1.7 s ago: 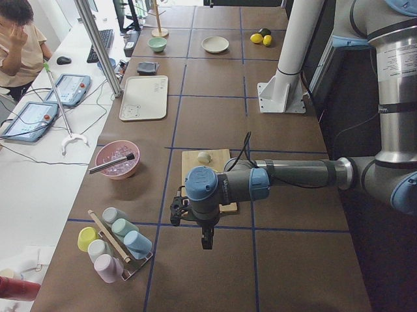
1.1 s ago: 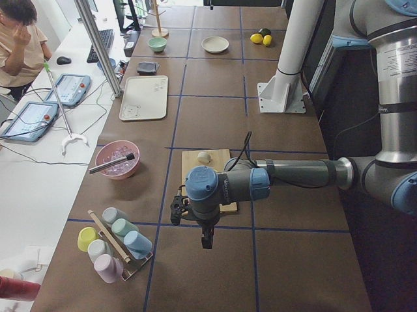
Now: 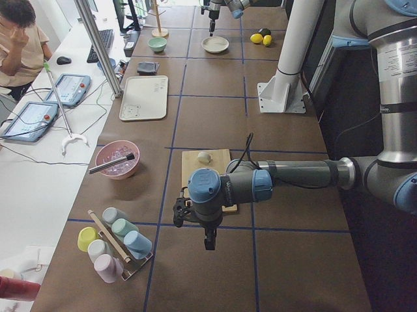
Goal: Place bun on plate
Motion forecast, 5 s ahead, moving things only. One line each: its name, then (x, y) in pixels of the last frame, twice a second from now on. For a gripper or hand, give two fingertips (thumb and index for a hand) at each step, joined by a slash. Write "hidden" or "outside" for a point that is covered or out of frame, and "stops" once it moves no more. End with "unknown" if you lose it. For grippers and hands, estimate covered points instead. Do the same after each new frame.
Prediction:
cream round plate: (215, 44) (215, 45) (215, 45) (210, 52) (206, 58) (203, 66) (207, 78) (211, 90) (212, 94) stops
left gripper: (210, 250)/(210, 244) (210, 250)/(210, 244) (211, 251)/(211, 245) (209, 247)/(209, 241) (207, 244)/(207, 238) (205, 240)/(205, 235) (205, 237)/(205, 232) (205, 234)/(205, 228) (203, 225)/(203, 220) (200, 214)/(201, 208) (198, 188)/(198, 183)
right gripper: (211, 36)/(211, 34) (213, 38)/(213, 36) (214, 40)/(214, 38) (210, 46)/(210, 44) (205, 52)/(206, 49) (203, 58)/(203, 57) (207, 70)/(207, 68) (211, 82)/(211, 80) (206, 72)/(206, 70) (197, 54)/(197, 51) outside

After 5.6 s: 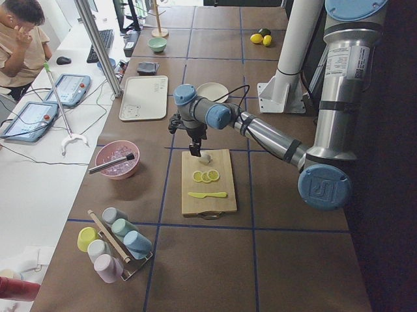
small white bun: (205, 157) (205, 157) (205, 157) (205, 157) (205, 156) (206, 153) (206, 149) (208, 134) (210, 115) (212, 97) (213, 93)
left gripper: (195, 156)/(194, 151) (201, 156)/(198, 152) (200, 159)/(197, 155) (198, 163)/(195, 158) (198, 163)/(195, 159) (201, 158)/(199, 154) (205, 153)/(202, 149) (207, 137)/(205, 133) (209, 118)/(208, 114) (212, 99)/(210, 95) (213, 95)/(212, 92)
human hand on the left: (14, 31)/(17, 25) (14, 32)/(18, 26) (15, 23)/(18, 17) (15, 12)/(19, 7) (15, 5)/(19, 1) (14, 4)/(19, 0) (13, 3)/(18, 0) (18, 15)/(24, 13) (24, 30)/(31, 29) (30, 45)/(38, 45) (32, 49)/(41, 49)

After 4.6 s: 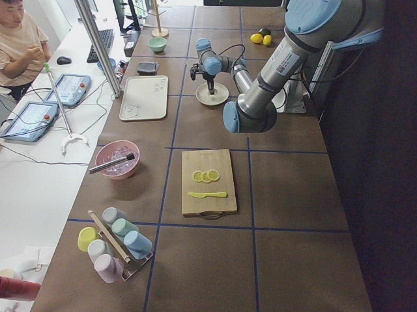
left gripper: (212, 94)/(211, 90) (213, 96)/(212, 92) (214, 98)/(212, 94) (212, 98)/(210, 95) (209, 99)/(207, 95) (205, 102)/(203, 98) (199, 114)/(196, 110) (181, 147)/(176, 143) (179, 182)/(174, 178) (182, 218)/(179, 213) (186, 248)/(183, 242)

